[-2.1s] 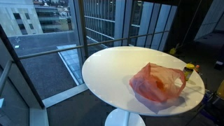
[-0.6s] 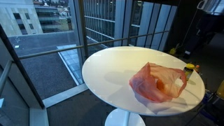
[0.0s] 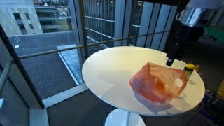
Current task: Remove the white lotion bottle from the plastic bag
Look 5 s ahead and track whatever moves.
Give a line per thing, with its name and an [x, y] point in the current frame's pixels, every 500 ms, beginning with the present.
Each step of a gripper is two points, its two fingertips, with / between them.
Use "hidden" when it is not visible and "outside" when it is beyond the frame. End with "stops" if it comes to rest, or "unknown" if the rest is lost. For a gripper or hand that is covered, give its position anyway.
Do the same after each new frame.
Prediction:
gripper: [179, 60]/[169, 66] [177, 63]/[167, 68] [175, 64]/[166, 70] [168, 69]/[159, 74] [167, 78]/[158, 83] [168, 80]/[159, 85] [164, 81]/[156, 87] [161, 81]/[152, 88] [161, 84]/[152, 91] [162, 86]/[152, 93] [158, 88]/[152, 92]

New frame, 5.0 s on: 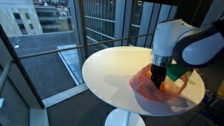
white lotion bottle: [153, 91] [154, 89] [155, 86] [159, 84] [162, 74] [166, 62] [172, 58] [176, 57] [176, 64] [173, 71] [172, 74]
gripper: [158, 88]/[152, 92] [156, 87]/[151, 90] [156, 83]/[151, 86] [159, 80]/[154, 84] [163, 74]/[158, 78] [168, 61]/[163, 63] [175, 54]/[169, 55] [180, 55]/[174, 57] [178, 63]/[172, 64] [176, 71]/[170, 73] [176, 75]/[170, 77]

